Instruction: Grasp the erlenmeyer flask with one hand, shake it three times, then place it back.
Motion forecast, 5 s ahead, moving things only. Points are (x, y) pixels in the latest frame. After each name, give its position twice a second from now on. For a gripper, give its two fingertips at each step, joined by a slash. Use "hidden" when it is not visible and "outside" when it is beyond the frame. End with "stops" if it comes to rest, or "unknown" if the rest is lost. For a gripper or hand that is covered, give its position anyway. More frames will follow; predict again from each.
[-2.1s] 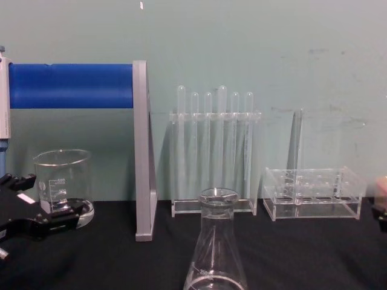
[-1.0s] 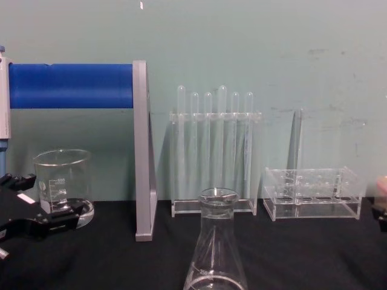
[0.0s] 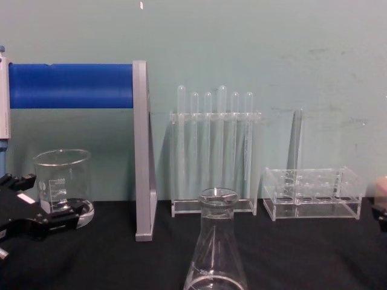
robot's right gripper: (377, 208)/outside (377, 208)/outside (375, 199)/outside (350, 199)/(386, 176) (303, 222)/(329, 197) (261, 234)/(284, 207) (234, 242)/(257, 209) (214, 230)/(238, 200) (200, 226)/(224, 197) (192, 229)/(217, 198) (192, 228)/(216, 199)

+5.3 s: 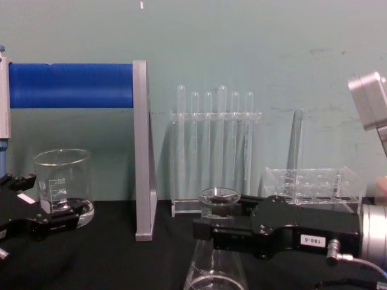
glass erlenmeyer flask: (216, 257) (216, 256) (222, 236) (238, 188) (244, 173) (246, 172) (232, 180) (179, 211) (148, 243) (187, 217) (242, 178)
robot's right gripper: (195, 223)/(213, 201) (199, 219)/(210, 205) (205, 193)/(218, 181) (223, 135)/(238, 126) (228, 120)/(244, 111) (230, 119)/(246, 110) (221, 123)/(237, 114) (154, 145)/(169, 131) (118, 178)/(133, 158) (150, 150)/(166, 136) (232, 121)/(250, 114)

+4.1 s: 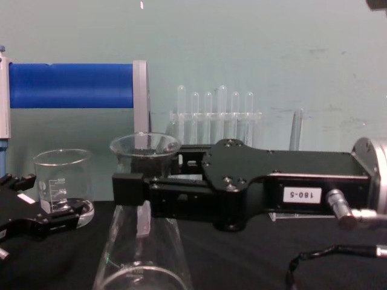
glass erlenmeyer flask: (143, 249) (198, 209) (253, 170) (232, 183) (195, 202) (158, 222) (133, 253) (164, 218) (221, 180) (223, 179) (210, 187)
robot's right gripper: (116, 180)/(131, 159) (170, 140)/(186, 129) (243, 118)/(261, 113) (261, 118)/(281, 113) (207, 127)/(226, 120) (138, 152)/(156, 138) (100, 193)/(116, 168) (135, 159)/(151, 143) (213, 124)/(232, 118) (253, 118)/(273, 114) (243, 120)/(263, 116)

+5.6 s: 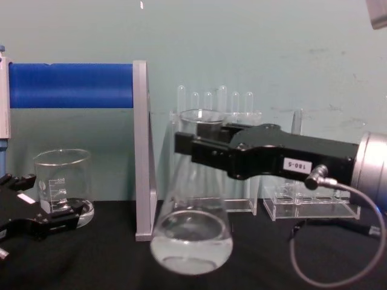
glass erlenmeyer flask: (195, 196) (153, 230) (140, 248) (182, 207) (243, 181) (268, 176) (249, 179) (225, 186) (211, 205) (205, 225) (203, 238)
robot's right gripper: (178, 138)/(196, 129) (128, 167)/(144, 148) (113, 183)/(127, 159) (163, 148)/(180, 136) (231, 131)/(251, 126) (257, 129)/(278, 125) (237, 129)/(257, 124) (211, 133)/(229, 125) (195, 150)/(212, 139) (188, 179)/(204, 166) (187, 193)/(202, 180)

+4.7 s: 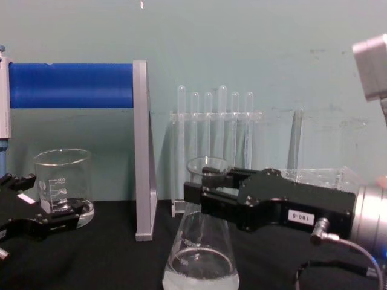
glass erlenmeyer flask: (203, 233) (202, 241) (201, 249) (201, 257) (202, 259) stops
robot's right gripper: (187, 187)/(203, 174) (186, 195)/(202, 183) (185, 206)/(201, 194) (186, 215)/(201, 202) (185, 219)/(200, 206) (183, 222)/(202, 206) (176, 229)/(210, 200) (179, 227)/(211, 197) (201, 239)/(229, 204) (242, 232)/(268, 200) (282, 184)/(320, 167)

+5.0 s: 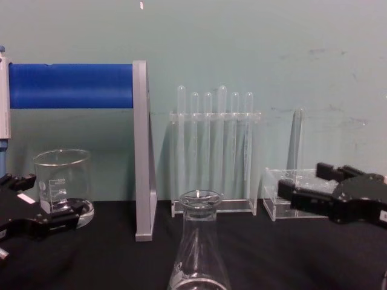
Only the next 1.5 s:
robot's right gripper: (282, 184)/(320, 167) (296, 206)/(339, 193) (299, 213)/(342, 201) (298, 213)/(341, 200)

